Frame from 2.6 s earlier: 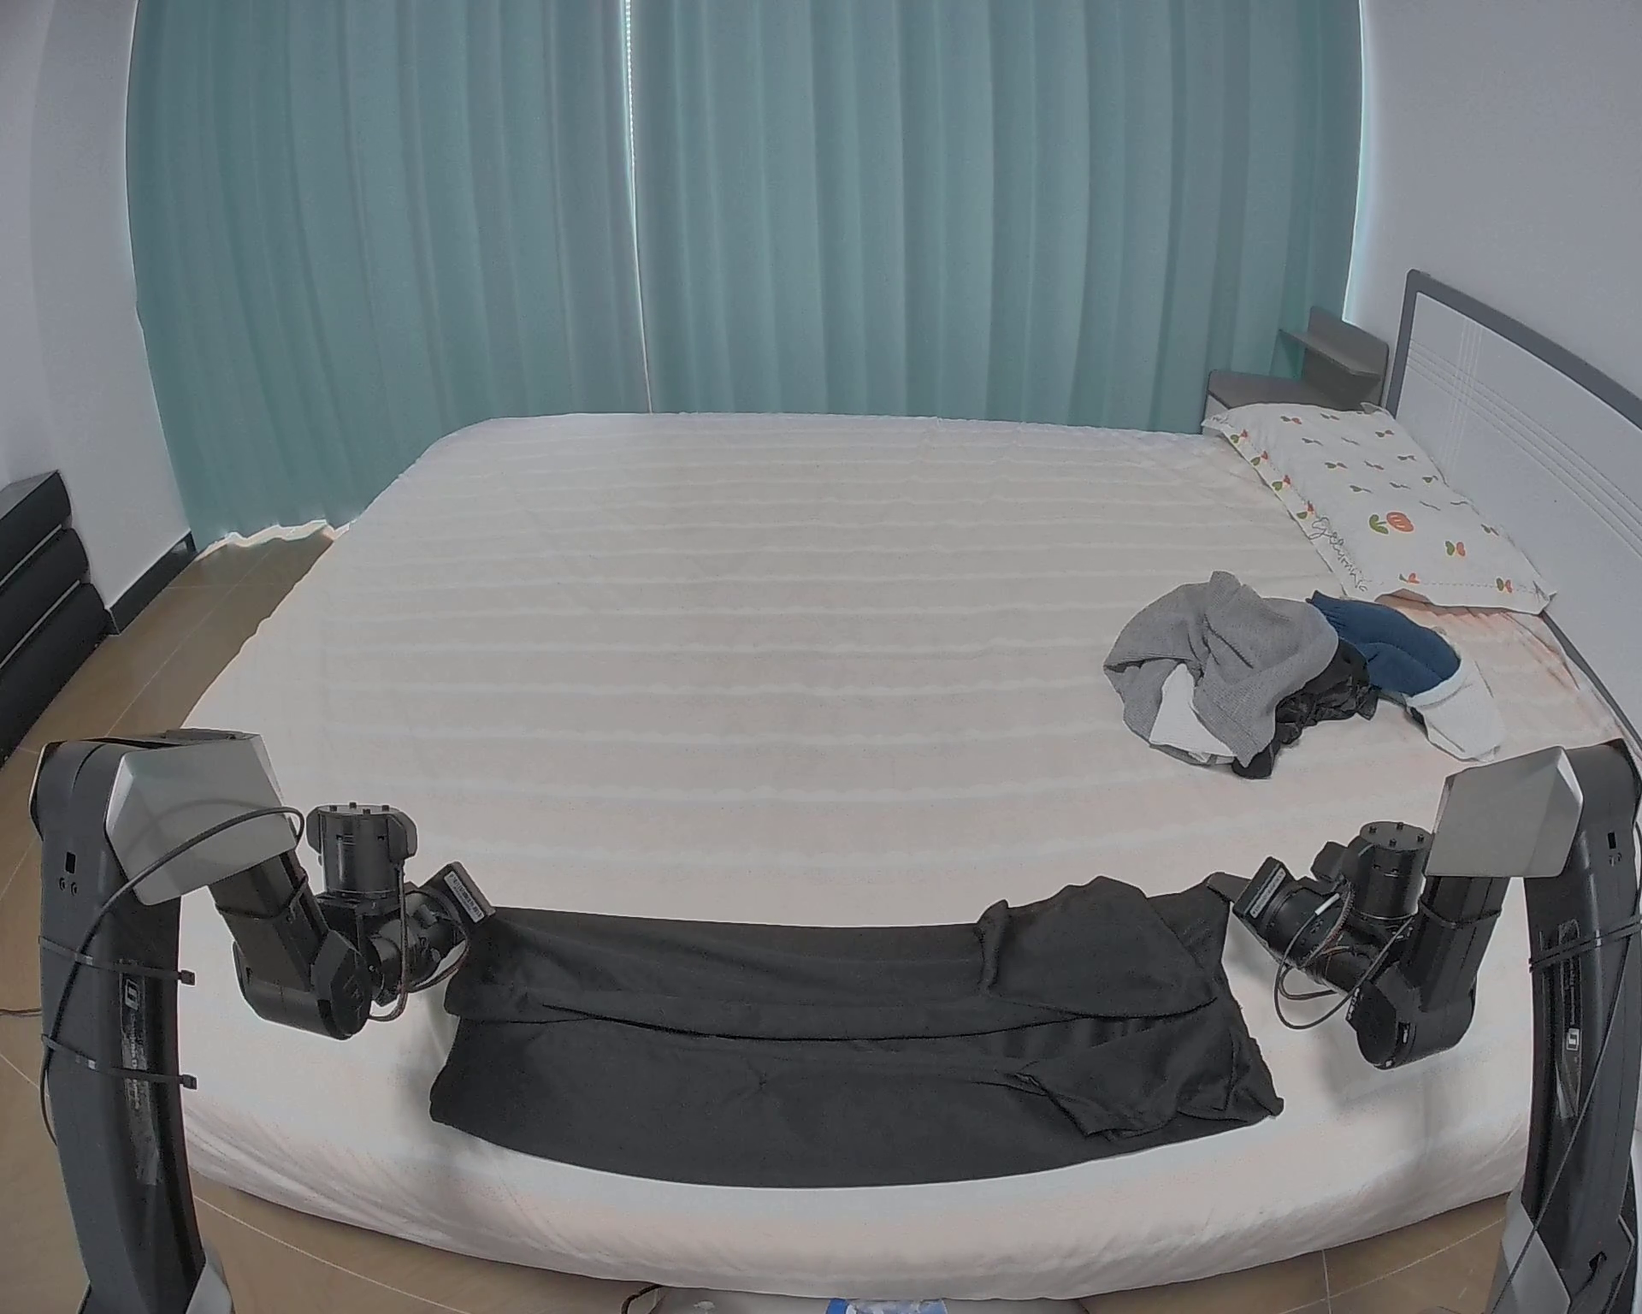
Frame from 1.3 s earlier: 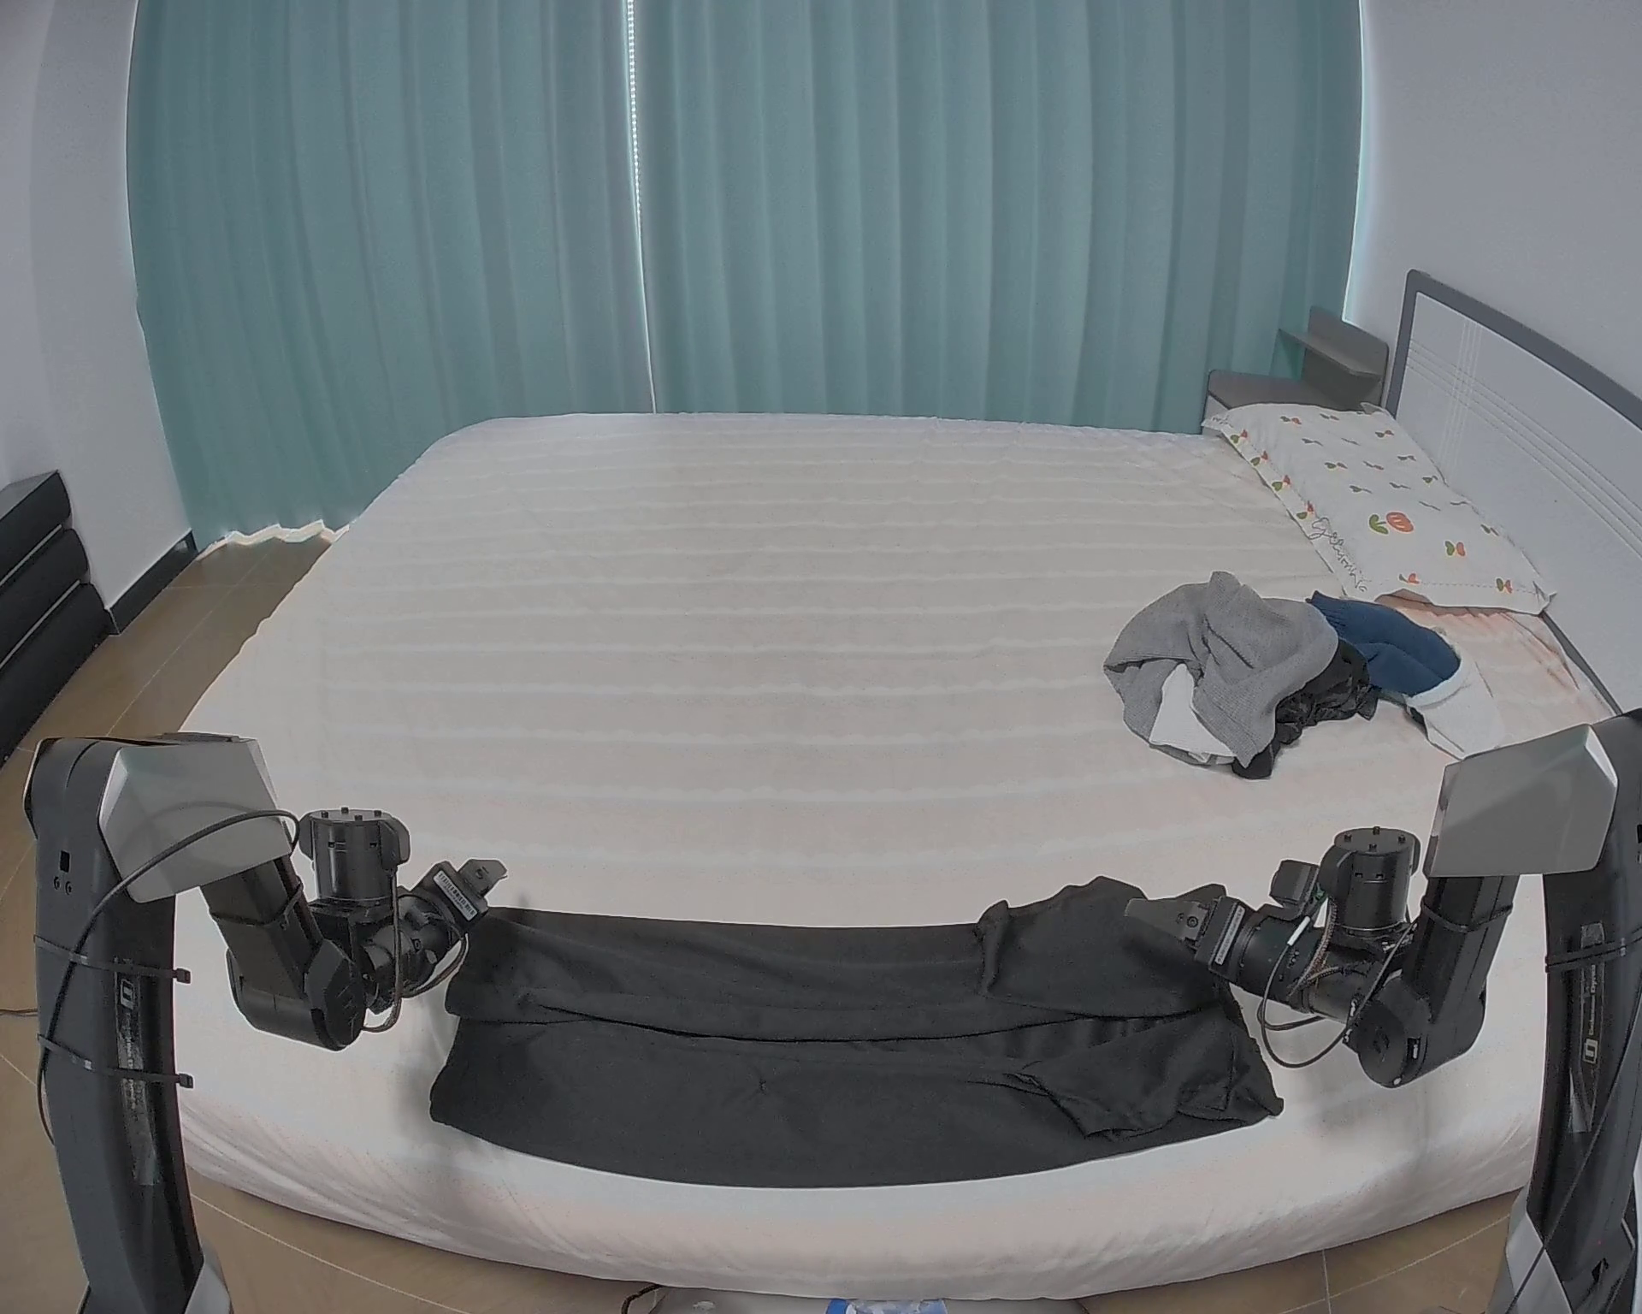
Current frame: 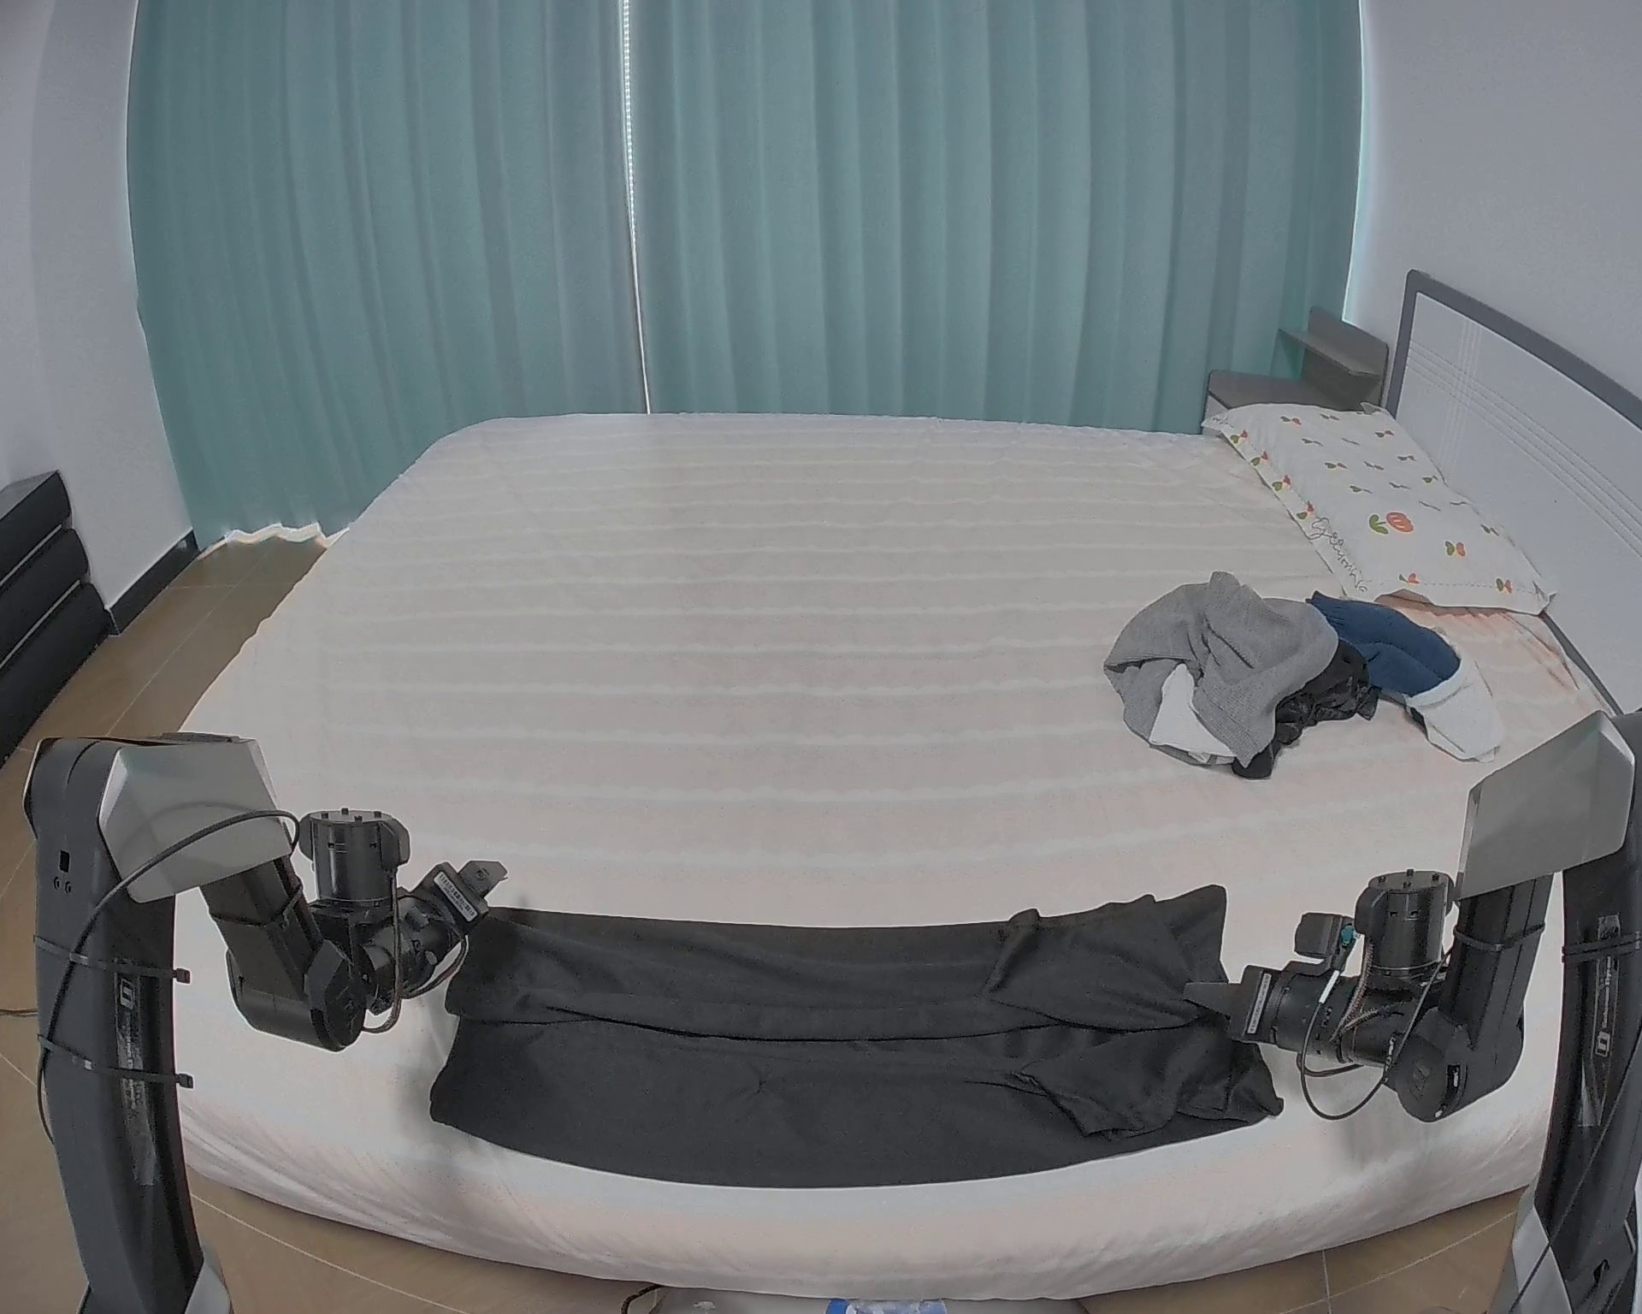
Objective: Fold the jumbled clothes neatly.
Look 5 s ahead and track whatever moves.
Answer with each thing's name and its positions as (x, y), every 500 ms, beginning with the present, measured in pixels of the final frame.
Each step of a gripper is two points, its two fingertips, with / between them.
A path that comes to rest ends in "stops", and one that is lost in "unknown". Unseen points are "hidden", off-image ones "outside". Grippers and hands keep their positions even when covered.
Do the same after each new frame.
robot's left gripper: (434, 939)/(499, 874) (434, 939)/(499, 873) (426, 943)/(493, 876) (418, 1014)/(490, 946) (427, 1028)/(504, 959) (448, 1013)/(496, 969) (461, 966)/(465, 961) (456, 934)/(460, 929) stops
robot's right gripper: (1190, 978)/(1194, 979) (1196, 997)/(1200, 997) (1181, 946)/(1248, 965) (1196, 876)/(1260, 920) (1168, 890)/(1226, 958) (1144, 914)/(1208, 981) (1115, 953)/(1185, 1024) (1102, 945)/(1170, 1024) (1108, 953)/(1178, 1029) (1149, 1003)/(1154, 1008) (1156, 964)/(1160, 968)

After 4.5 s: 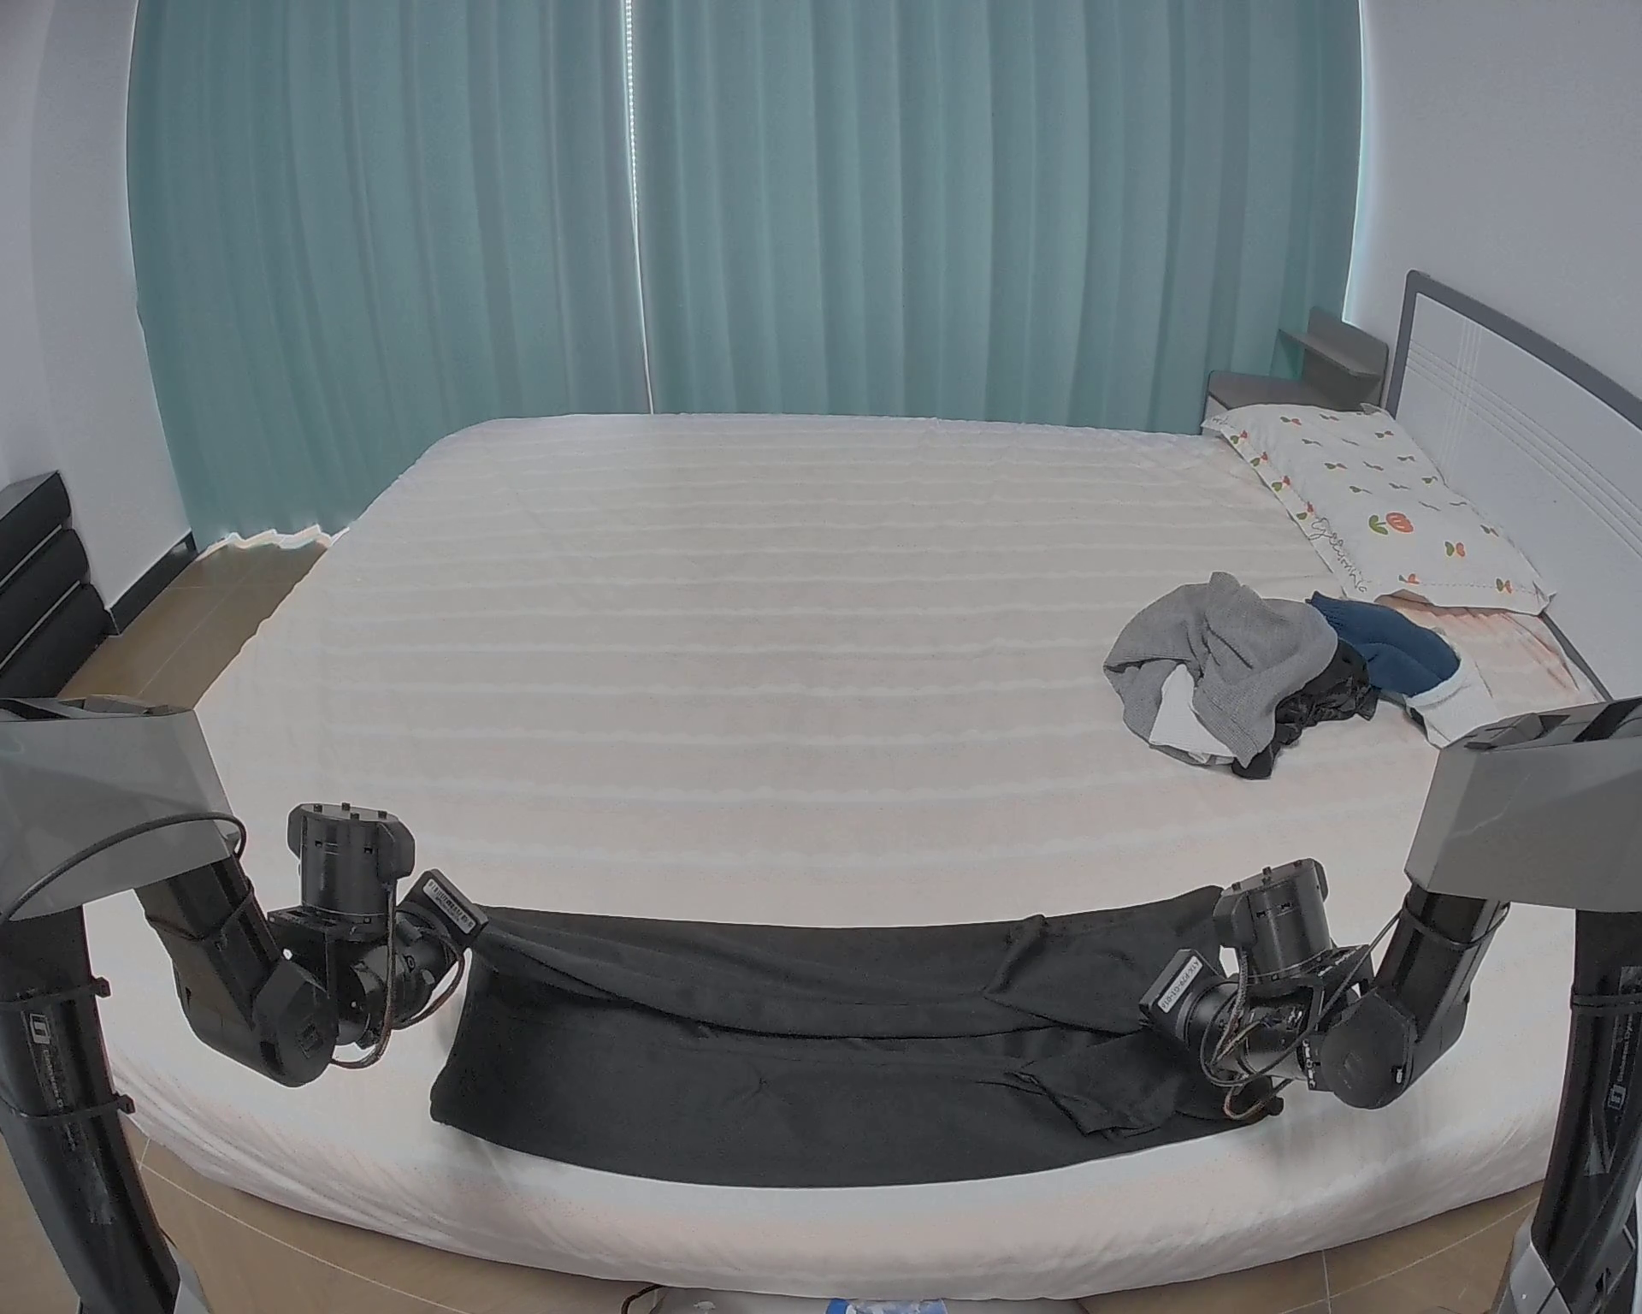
robot's left gripper: (455, 930)/(459, 925) (454, 921)/(458, 916) (447, 853)/(450, 848) (439, 915)/(443, 912) (447, 978)/(452, 974) (412, 1014)/(489, 957) (402, 980)/(473, 910) (424, 924)/(491, 851) (473, 923)/(499, 901) (471, 922)/(475, 918) (472, 925)/(476, 921)
robot's right gripper: (1149, 1003)/(1154, 1008) (1156, 964)/(1160, 968) (1183, 797)/(1185, 802) (1191, 938)/(1195, 942) (1181, 988)/(1185, 991) (1176, 1000)/(1184, 1005) (1183, 900)/(1255, 960) (1188, 867)/(1236, 942) (1187, 876)/(1232, 951) (1187, 868)/(1231, 942) (1184, 878)/(1219, 930)

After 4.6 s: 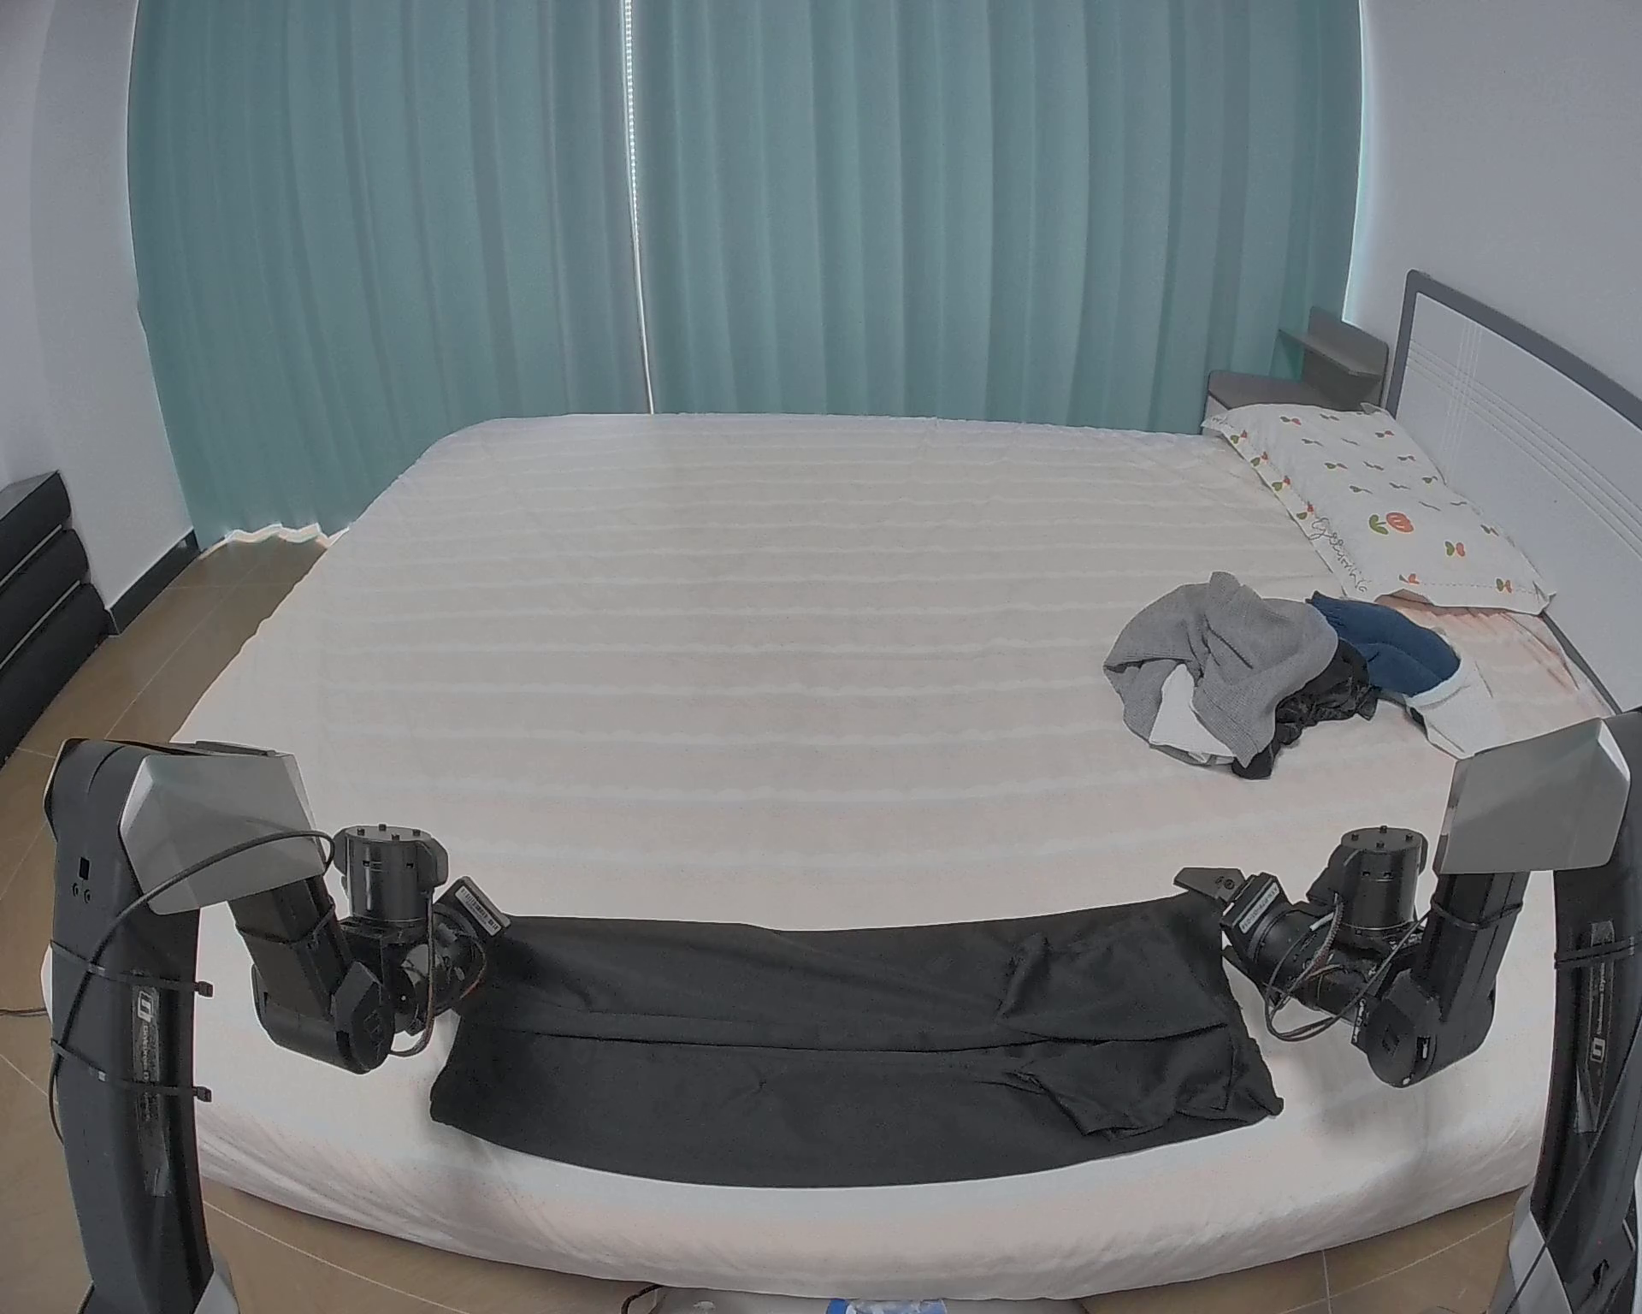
robot's left gripper: (471, 922)/(475, 918) (472, 927)/(477, 921) (440, 963)/(509, 897) (442, 977)/(512, 912) (427, 1034)/(511, 1000) (429, 1083)/(520, 1065) (447, 1086)/(454, 1085) (442, 1104)/(448, 1104) (400, 1079)/(497, 1067) (441, 981)/(529, 946) (459, 1031)/(553, 1011)
robot's right gripper: (1185, 867)/(1229, 940) (1193, 895)/(1210, 919) (1221, 900)/(1224, 904) (1203, 873)/(1244, 938) (1200, 876)/(1245, 946) stops

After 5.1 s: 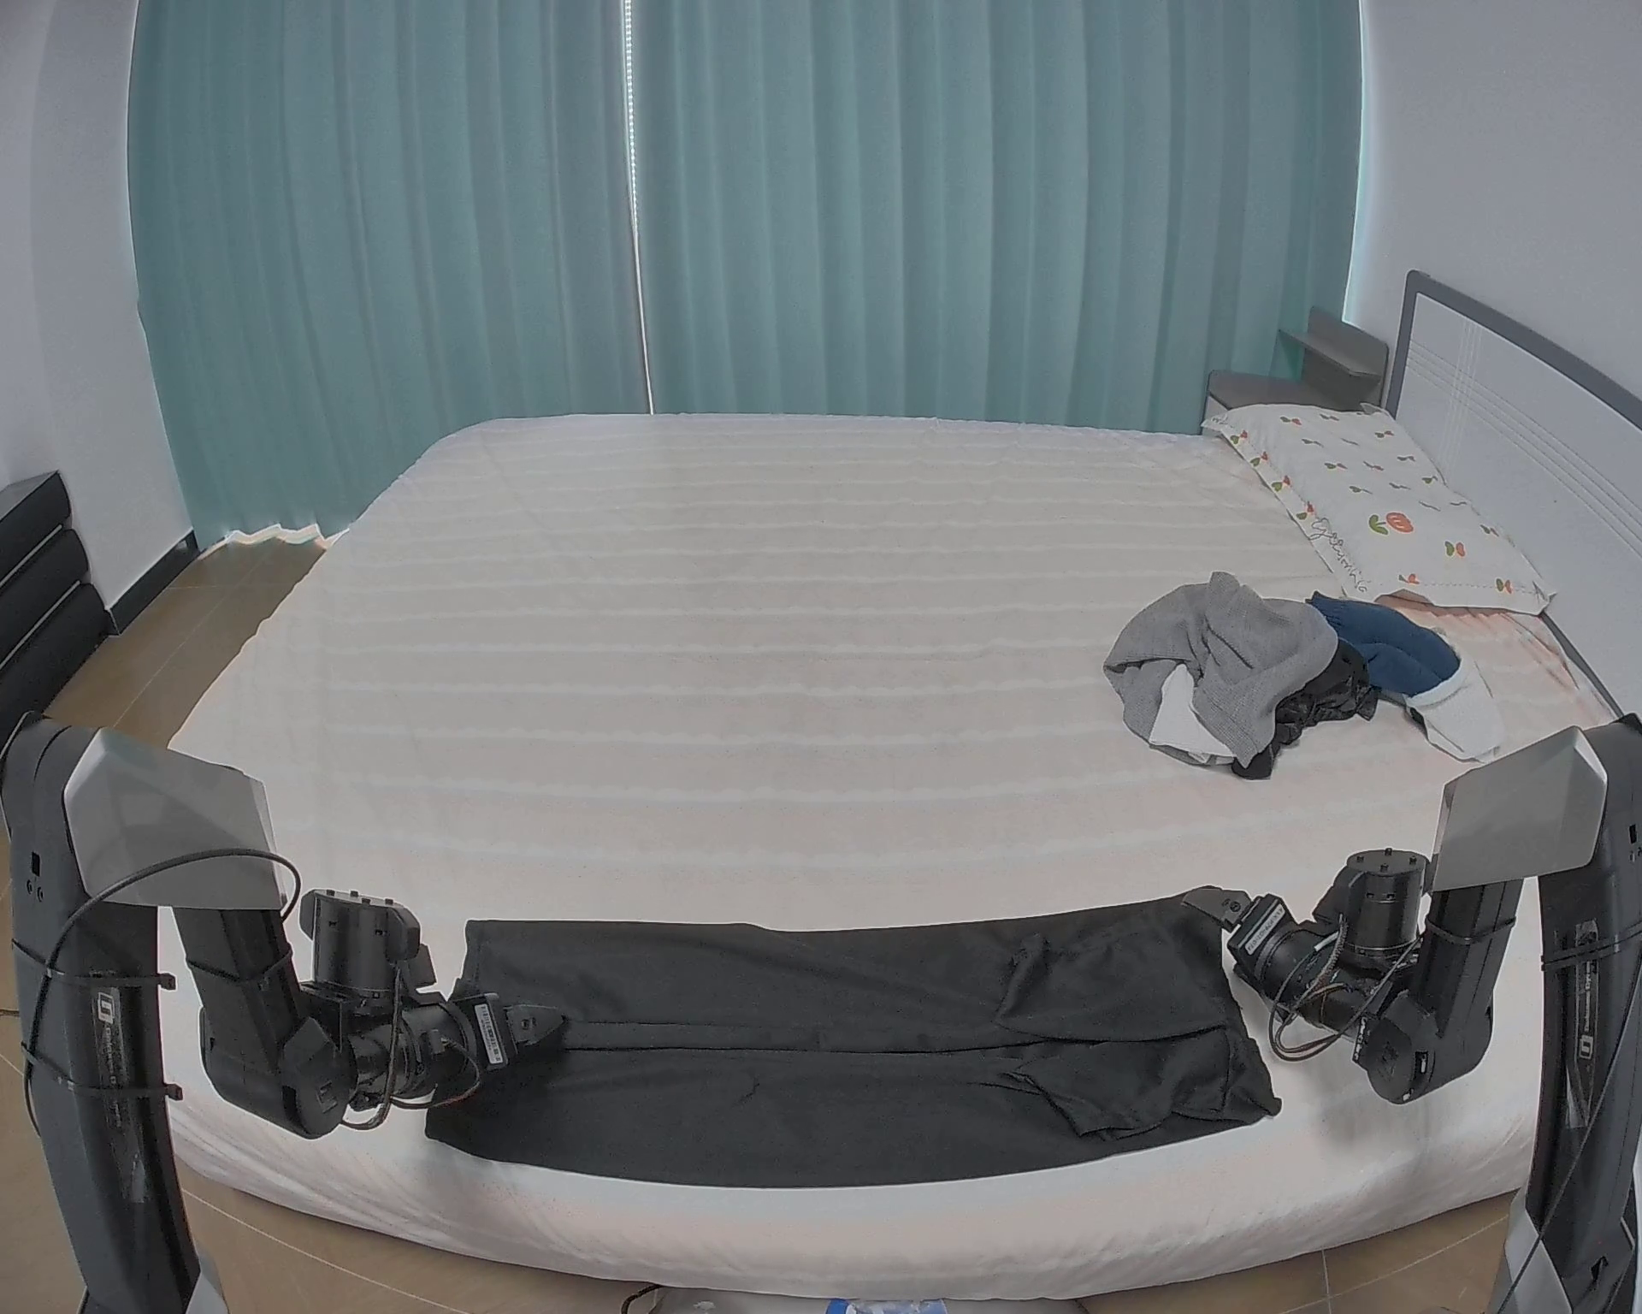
black trousers: (849, 1044) (849, 1044) (849, 1044) (849, 1044) (845, 1033) (841, 1022) (836, 1011) (780, 1011) (719, 1011) (658, 1011) (635, 1014)
robot's left gripper: (460, 1036)/(555, 1018) (463, 1015)/(557, 994) (498, 1008)/(523, 1002) (501, 997)/(509, 995) (501, 987)/(509, 985) (504, 976)/(512, 973) (527, 949)/(536, 946) (561, 960)/(571, 957) (649, 941)/(660, 939) (736, 931)/(748, 928) (735, 952)/(782, 939)

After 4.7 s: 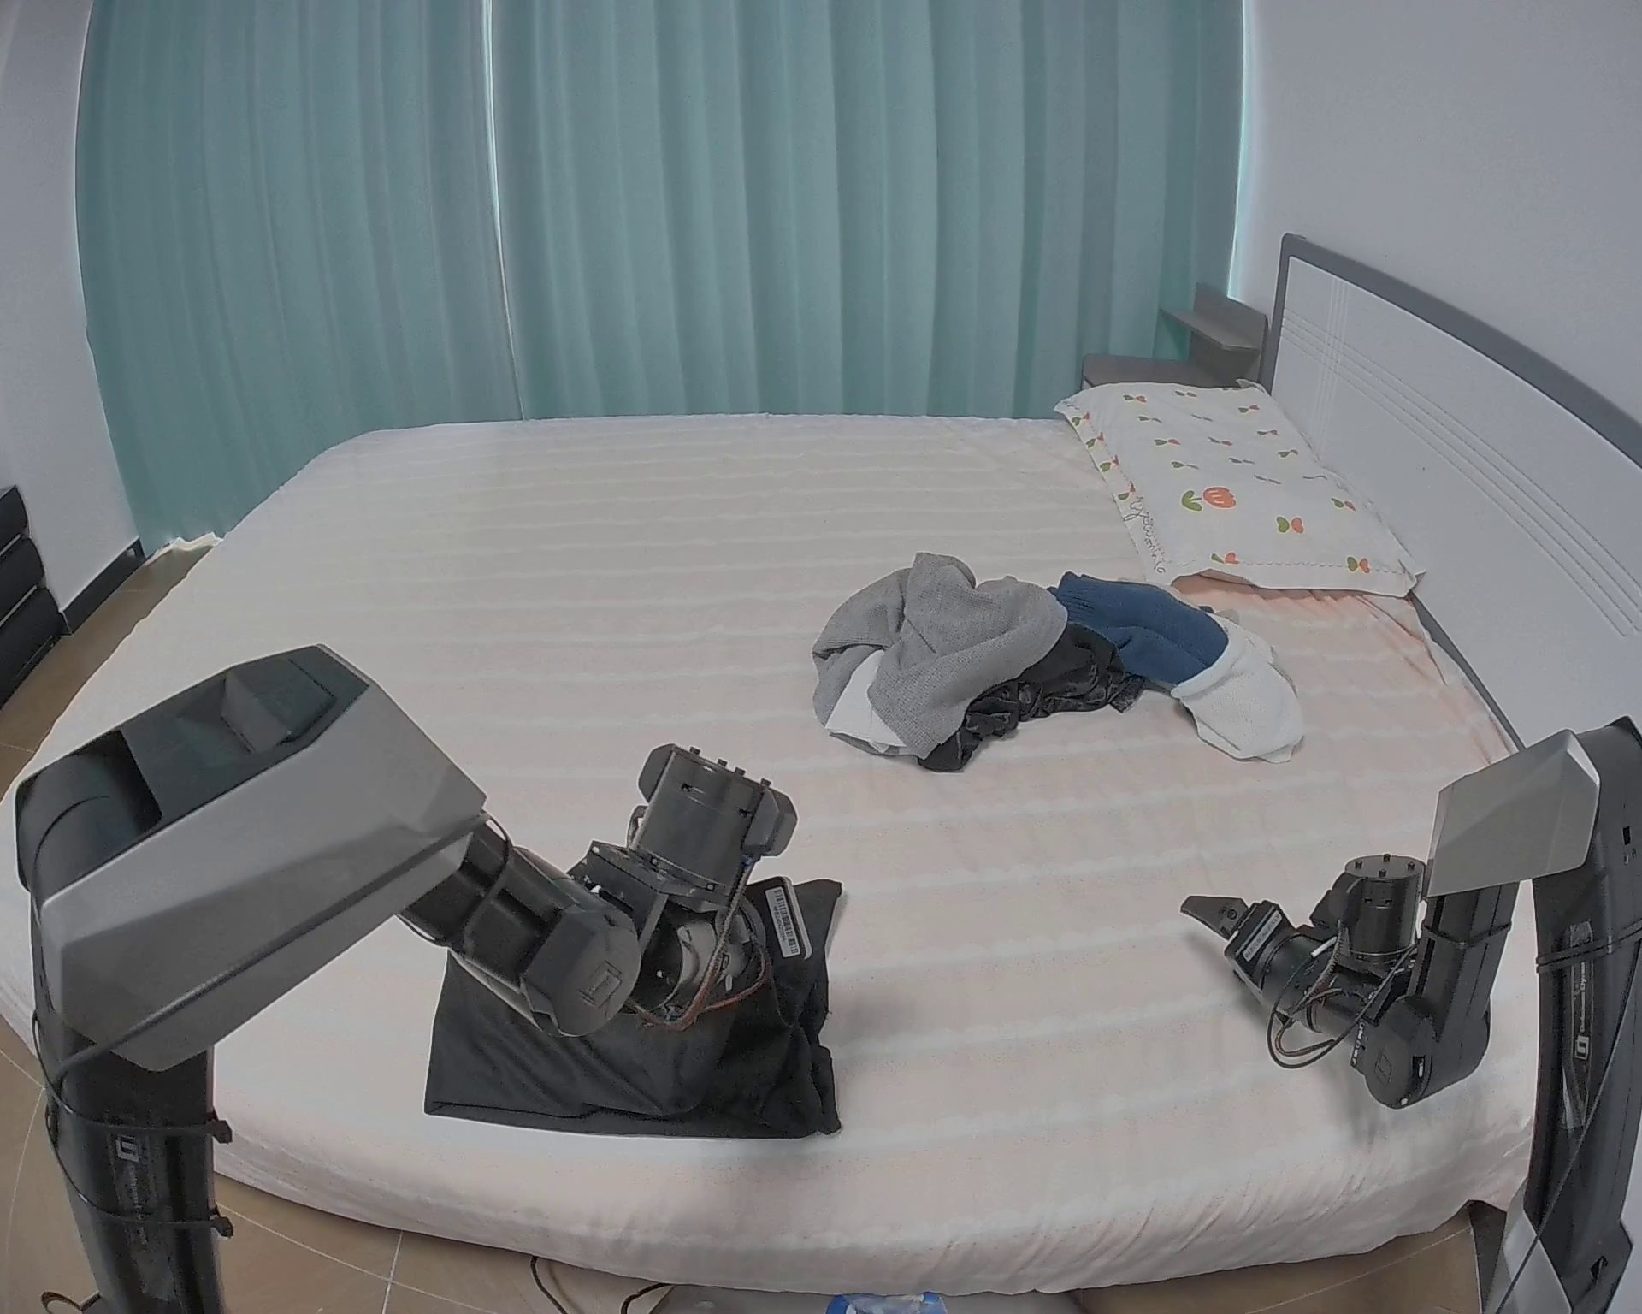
black trousers: (634, 1011) (636, 1016) (639, 1021) (641, 996) (644, 983) (726, 984) (809, 985) (886, 993) (961, 1006) (992, 1019) (995, 1033)
robot's left gripper: (741, 931)/(753, 928) (714, 968)/(835, 928) (664, 996)/(782, 941) (590, 1007)/(678, 928) (563, 987)/(644, 905) (552, 976)/(624, 890) (546, 987)/(617, 902) stops
robot's right gripper: (1191, 895)/(1240, 959) (1191, 895)/(1240, 960) (1191, 897)/(1241, 961) (1191, 900)/(1241, 963) (1190, 902)/(1241, 964) (1190, 902)/(1241, 964) (1174, 893)/(1226, 955) (1156, 868)/(1212, 930) (1090, 841)/(1154, 901) (1078, 864)/(1142, 922) (1108, 896)/(1130, 915)

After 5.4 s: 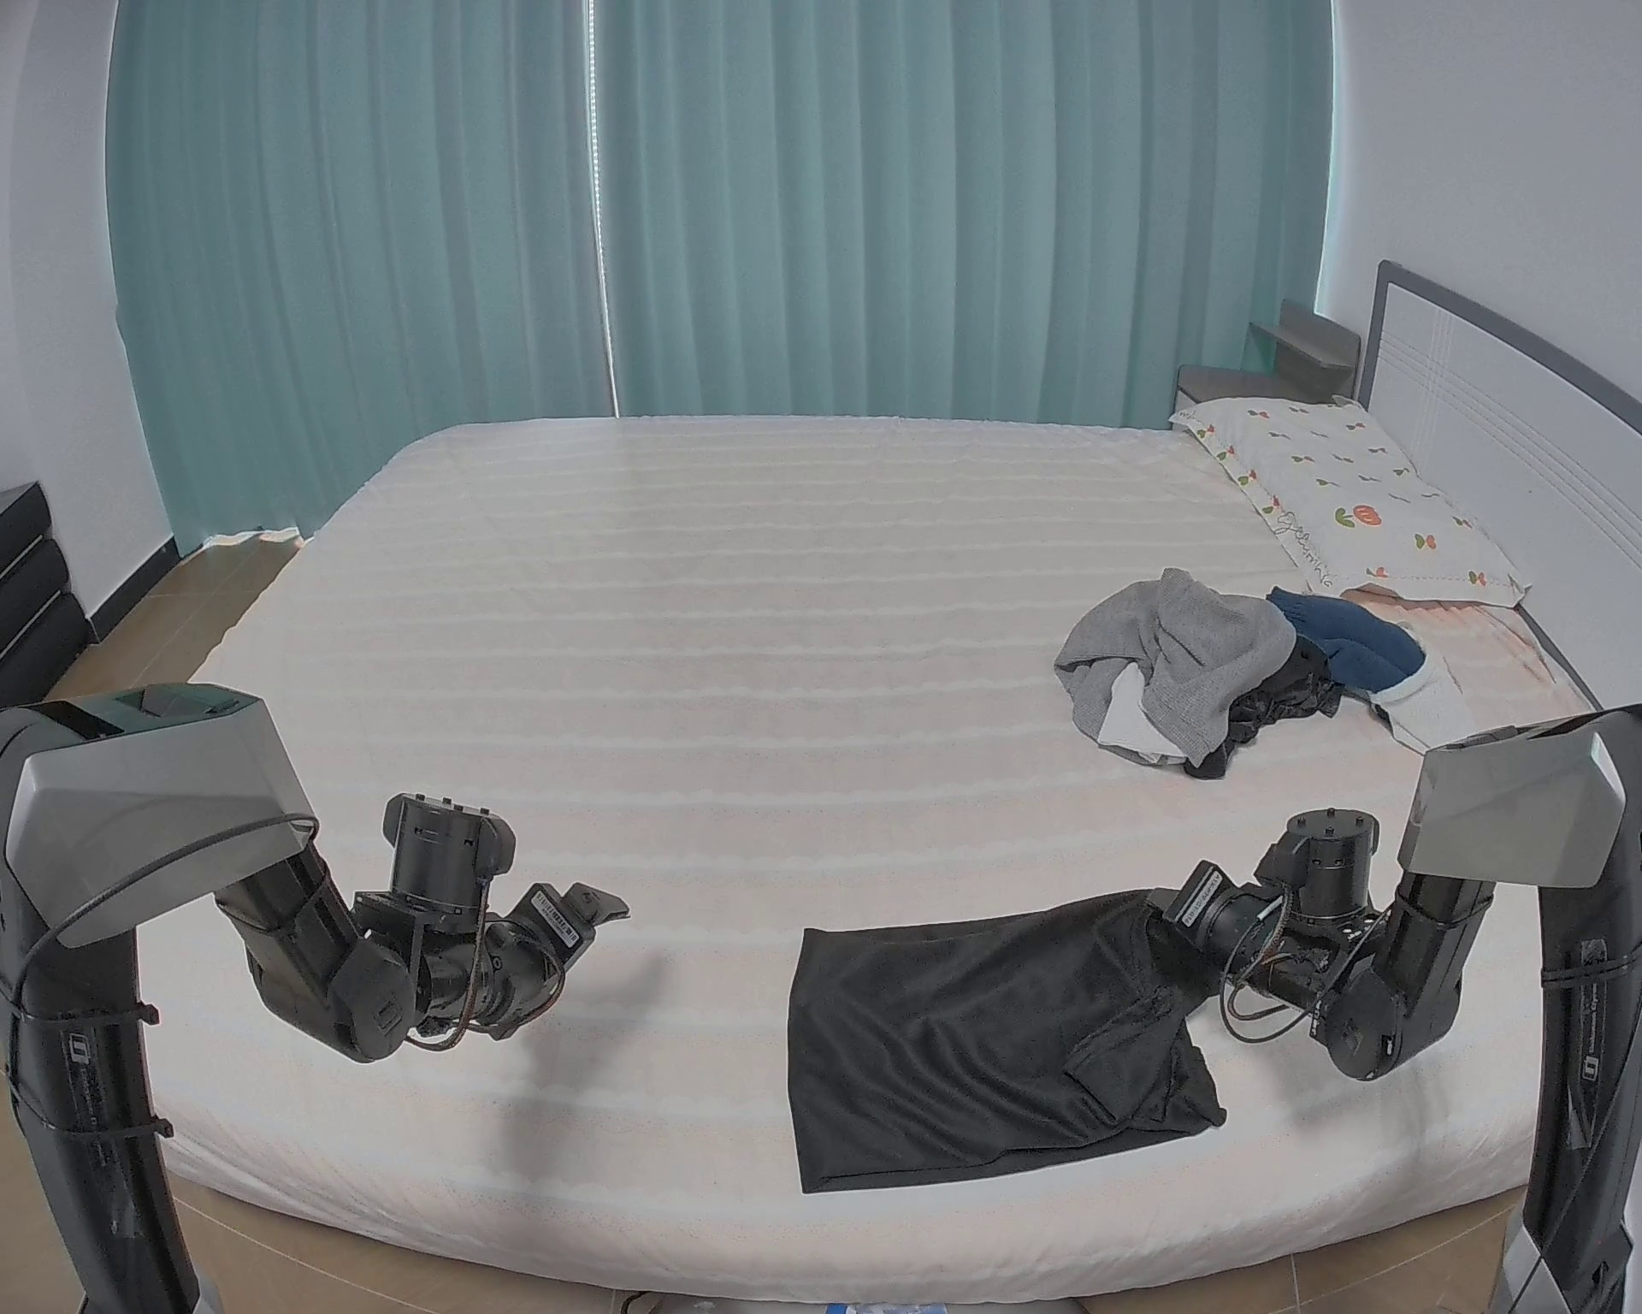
black trousers: (998, 1044) (998, 1044) (998, 1044) (998, 1044) (998, 1044) (998, 1044) (995, 1031) (992, 987) stops
robot's right gripper: (1156, 885)/(1159, 889) (1165, 887)/(1170, 892) (1143, 829)/(1201, 894) (1007, 951)/(1088, 1000) (1034, 1042)/(1133, 1073) (1119, 1028)/(1223, 1036) (1134, 1019)/(1240, 1024) (1113, 971)/(1219, 985) (1105, 995)/(1214, 1003) (1194, 1018)/(1301, 1008) (1223, 987)/(1328, 983)

